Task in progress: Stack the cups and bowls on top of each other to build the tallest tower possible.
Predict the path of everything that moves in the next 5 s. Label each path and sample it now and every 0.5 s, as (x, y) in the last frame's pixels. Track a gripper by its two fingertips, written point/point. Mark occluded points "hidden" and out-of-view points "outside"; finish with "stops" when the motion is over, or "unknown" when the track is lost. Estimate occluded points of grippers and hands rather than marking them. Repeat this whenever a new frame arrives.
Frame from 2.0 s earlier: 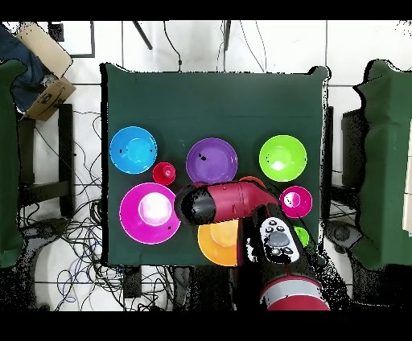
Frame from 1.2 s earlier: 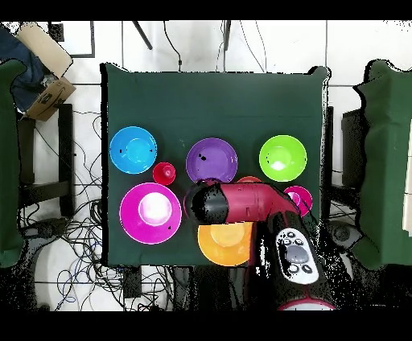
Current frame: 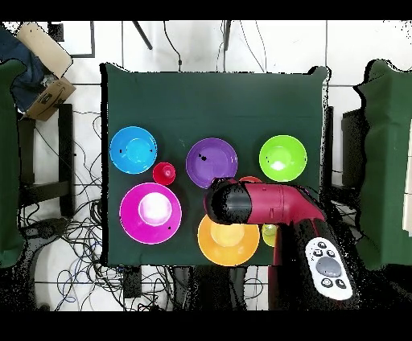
gripper: (227, 182)/(240, 185) (223, 181)/(236, 183) (207, 185)/(220, 186) (200, 191)/(213, 192) (208, 193)/(221, 195) (213, 193)/(226, 195) (213, 193)/(226, 195) (212, 192)/(224, 194) (210, 189)/(222, 191) (210, 193)/(222, 195) (211, 200)/(223, 202)

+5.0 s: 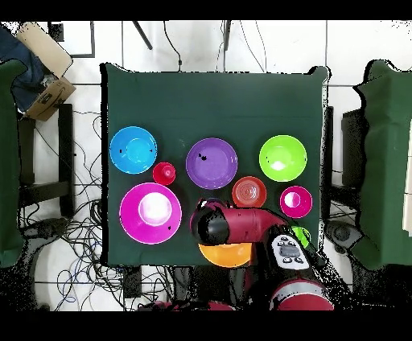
orange bowl: (229, 237) (229, 238) (229, 238) (229, 238) (229, 238) (230, 238) (231, 240) (233, 241) (235, 242) (239, 244) (239, 245)
gripper: (211, 200)/(223, 202) (214, 204)/(226, 206) (217, 206)/(229, 209) (216, 207)/(228, 210) (212, 204)/(224, 207) (208, 208)/(220, 210) (208, 214)/(219, 216) (209, 216)/(221, 218) (212, 216)/(223, 219) (219, 220)/(222, 220) (220, 221)/(222, 221)

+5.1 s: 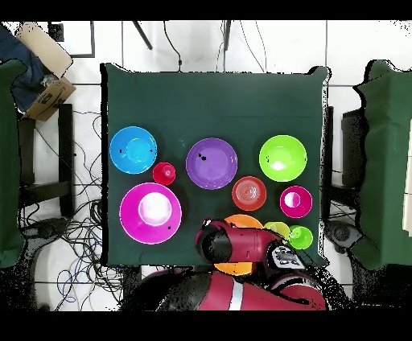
orange bowl: (239, 245) (240, 246) (241, 247) (245, 246) (248, 238) (245, 233) (240, 231) (235, 228) (233, 227) (235, 227) (239, 226)
yellow cup: (277, 234) (277, 234) (277, 232) (279, 223) (283, 220) (281, 216) (276, 211) (274, 208) stops
gripper: (220, 221)/(223, 221) (219, 221)/(222, 222) (219, 225)/(221, 225) (222, 229)/(222, 229) (222, 225)/(222, 225) (220, 221)/(220, 221) (214, 221)/(214, 221) (209, 222)/(209, 222) (207, 220)/(207, 220) (209, 219)/(209, 219) (213, 220)/(213, 220)

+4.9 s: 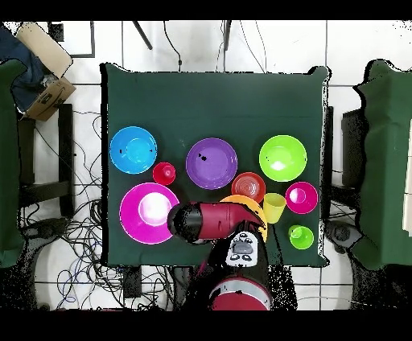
orange bowl: (239, 226) (240, 226) (241, 224) (243, 223) (248, 226) (251, 225) (249, 223) (246, 222) (242, 221) (237, 214) (236, 210)
red-orange cup: (248, 189) (248, 189) (248, 189) (248, 189) (248, 189) (248, 186) (248, 183) (248, 183) (249, 182) (250, 177) (250, 176)
gripper: (213, 220)/(213, 220) (213, 219)/(213, 219) (214, 218)/(214, 218) (216, 215)/(216, 215) (223, 217)/(223, 217) (226, 216)/(226, 216) (224, 211)/(224, 211) (219, 208)/(219, 208) (218, 207)/(218, 207) (210, 199)/(210, 199) (209, 201)/(209, 201)

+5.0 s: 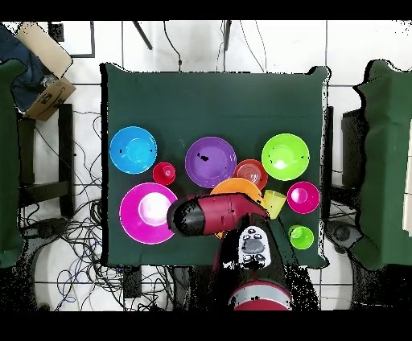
orange bowl: (236, 210) (237, 207) (236, 208) (233, 207) (239, 208) (242, 208) (242, 207) (241, 203) (241, 192) (236, 181) (227, 172)
gripper: (209, 201)/(209, 201) (209, 206)/(209, 206) (208, 207)/(208, 207) (204, 204)/(204, 204) (209, 204)/(209, 204) (213, 201)/(213, 201) (211, 201)/(211, 201) (211, 198)/(211, 198) (213, 186)/(213, 186) (211, 176)/(211, 176) (202, 172)/(202, 172)

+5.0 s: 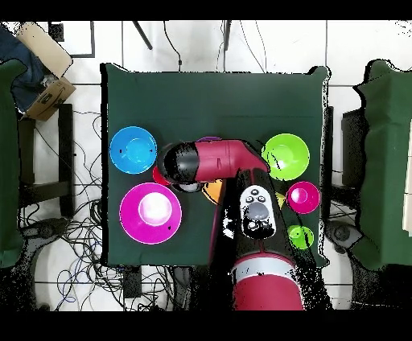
orange bowl: (227, 172) (216, 169) (216, 169) (219, 169) (223, 170) (224, 169) (229, 169) (230, 169) (225, 169) stops
gripper: (201, 171)/(201, 171) (189, 171)/(189, 171) (190, 172)/(190, 172) (192, 172)/(192, 172) (195, 171)/(195, 171) (196, 171)/(196, 171) (202, 170)/(202, 170) (205, 171)/(205, 171) (198, 171)/(198, 171) stops

